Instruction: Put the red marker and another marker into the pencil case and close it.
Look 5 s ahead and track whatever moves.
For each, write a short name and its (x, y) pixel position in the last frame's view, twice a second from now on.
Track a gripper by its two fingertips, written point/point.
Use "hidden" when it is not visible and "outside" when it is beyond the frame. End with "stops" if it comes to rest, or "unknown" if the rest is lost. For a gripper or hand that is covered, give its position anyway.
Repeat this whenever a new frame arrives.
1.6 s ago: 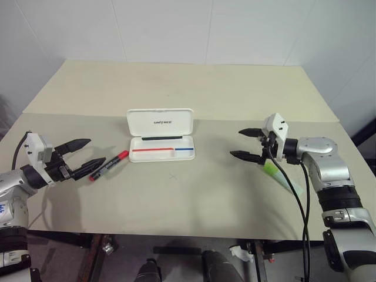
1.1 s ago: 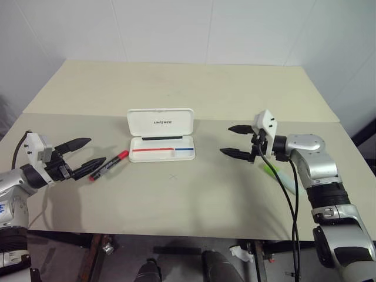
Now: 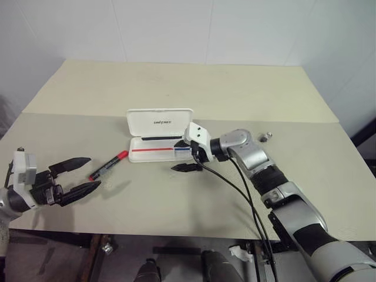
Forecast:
white pencil case: (160, 136) (158, 136) (156, 136) (156, 136) (157, 135) (160, 135) (171, 129) (180, 132) (178, 151) (181, 164) (183, 164)
left gripper: (91, 159)/(101, 182) (88, 159)/(99, 182) (84, 159)/(97, 182) (80, 158)/(95, 181) (76, 158)/(92, 181) (73, 158)/(89, 181) (80, 152)/(94, 176) (89, 153)/(101, 178) (92, 163)/(98, 190) (88, 166)/(92, 195) (90, 166)/(94, 195)
right gripper: (173, 146)/(171, 168) (177, 148)/(176, 170) (181, 150)/(180, 172) (179, 151)/(179, 172) (179, 151)/(180, 168) (182, 153)/(180, 157) (190, 152)/(188, 157) (200, 159)/(198, 164) (203, 175)/(202, 180) (206, 187)/(205, 193) (203, 184)/(204, 196)

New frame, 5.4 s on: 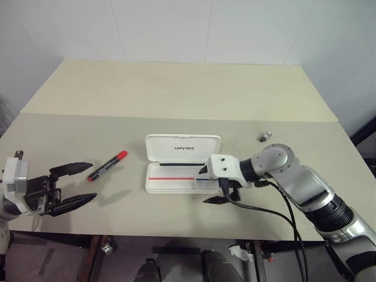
black marker with red cap: (107, 166) (109, 165) (112, 164) (112, 164) (107, 160) (109, 155) (153, 152) (180, 159) (189, 163) (191, 165) (191, 167)
left gripper: (93, 164)/(97, 194) (89, 150)/(105, 172) (88, 150)/(105, 162) (108, 158)/(121, 170) (110, 159)/(113, 163) (113, 153)/(116, 157) (151, 149)/(153, 156) (178, 156)/(179, 164) (188, 160)/(189, 168) (190, 162)/(191, 170) (189, 163)/(192, 172)
right gripper: (199, 173)/(203, 202) (193, 150)/(195, 182) (205, 158)/(206, 188) (206, 155)/(206, 183) (206, 153)/(205, 182) (205, 151)/(204, 180) (206, 152)/(205, 181) (208, 153)/(207, 182) (212, 151)/(210, 179) (225, 155)/(223, 182) (239, 160)/(237, 185)

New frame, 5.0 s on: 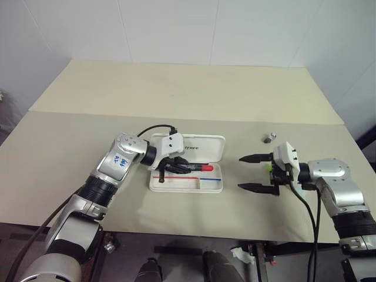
white pencil case: (187, 163) (187, 163) (187, 163) (187, 163) (187, 162) (187, 162) (186, 163) (182, 164) (181, 165) (180, 165) (177, 166)
black marker with red cap: (191, 167) (190, 167) (190, 166) (190, 166) (189, 166) (189, 166) (187, 167) (184, 167) (183, 168) (183, 169) (180, 169)
pale marker with green cap: (286, 180) (286, 180) (286, 180) (286, 180) (285, 179) (284, 179) (281, 179) (252, 176) (220, 175) (188, 176) (172, 181)
small gray and white eraser: (270, 138) (270, 138) (270, 138) (269, 138) (268, 137) (267, 138) (263, 139) (260, 136) (261, 136) (261, 135) (258, 134)
left gripper: (189, 163)/(192, 172) (192, 163)/(193, 173) (197, 153)/(198, 177) (191, 152)/(190, 182) (157, 150)/(155, 183) (138, 155)/(135, 188) (135, 151)/(132, 183) (126, 152)/(125, 183) (116, 155)/(116, 185) (109, 158)/(110, 188) (105, 161)/(106, 193)
right gripper: (239, 160)/(237, 185) (246, 153)/(243, 179) (244, 154)/(242, 179) (257, 153)/(251, 176) (281, 156)/(271, 176) (281, 164)/(270, 182) (274, 172)/(268, 180) (244, 169)/(240, 178) (211, 167)/(208, 179) (179, 168)/(178, 182) (164, 174)/(163, 187)

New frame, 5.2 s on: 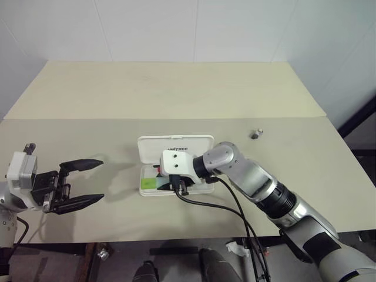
left gripper: (103, 163)/(105, 195) (100, 164)/(100, 198) (98, 162)/(99, 196) (100, 156)/(102, 189) (106, 144)/(108, 178) (112, 138)/(111, 172) (112, 140)/(111, 174) (112, 142)/(111, 176) stops
right gripper: (157, 176)/(157, 189) (157, 177)/(157, 189) (159, 172)/(161, 194) (183, 161)/(186, 188) (224, 141)/(221, 165) (244, 127)/(231, 143) (262, 125)/(238, 132) (267, 131)/(241, 132) (267, 134)/(244, 133) (259, 133)/(248, 133) (256, 129)/(247, 128)

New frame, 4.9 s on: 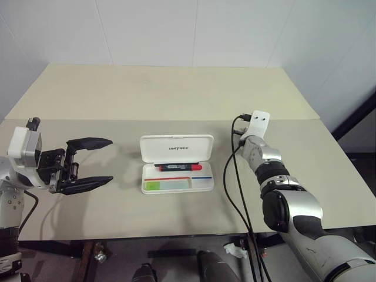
white pencil case: (177, 164) (169, 167) (171, 167) (175, 167) (176, 166) (176, 166) (177, 166) (178, 165) (177, 165) (178, 166) (180, 168)
pale marker with green cap: (167, 185) (160, 189) (162, 189) (165, 189) (166, 188) (166, 188) (166, 188) (168, 187) stops
small gray and white eraser: hidden hidden (203, 106) (204, 161) (207, 175) (205, 183) stops
left gripper: (113, 142)/(113, 177) (113, 145)/(112, 181) (109, 155)/(108, 191) (97, 165)/(97, 199) (90, 168)/(92, 201) (88, 167)/(91, 199) (90, 161)/(93, 194) (104, 141)/(108, 170) (124, 122)/(129, 136) (142, 131)/(143, 139) (158, 142)/(157, 146)
right gripper: (259, 133)/(250, 132) (239, 111)/(231, 112) (203, 104)/(199, 110) (204, 157)/(202, 165) (207, 170)/(206, 178) (205, 174)/(204, 189) (202, 164)/(204, 192) (213, 146)/(214, 174) (223, 142)/(222, 168) (230, 140)/(228, 165) (238, 135)/(237, 161)

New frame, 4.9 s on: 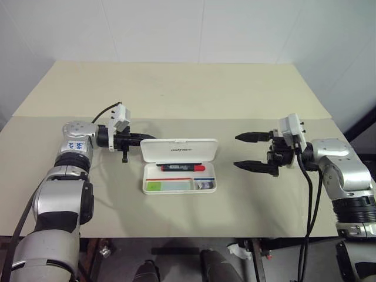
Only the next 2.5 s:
white pencil case: (180, 166) (180, 176) (180, 177) stops
left gripper: (156, 138)/(155, 142) (166, 157)/(165, 159) (173, 172)/(172, 174) (171, 171)/(170, 173) (164, 149)/(164, 155) (132, 149)/(137, 181)
right gripper: (235, 137)/(233, 163) (250, 127)/(250, 153) (249, 130)/(249, 155) (247, 132)/(248, 157) (245, 129)/(244, 154) (246, 125)/(245, 149)

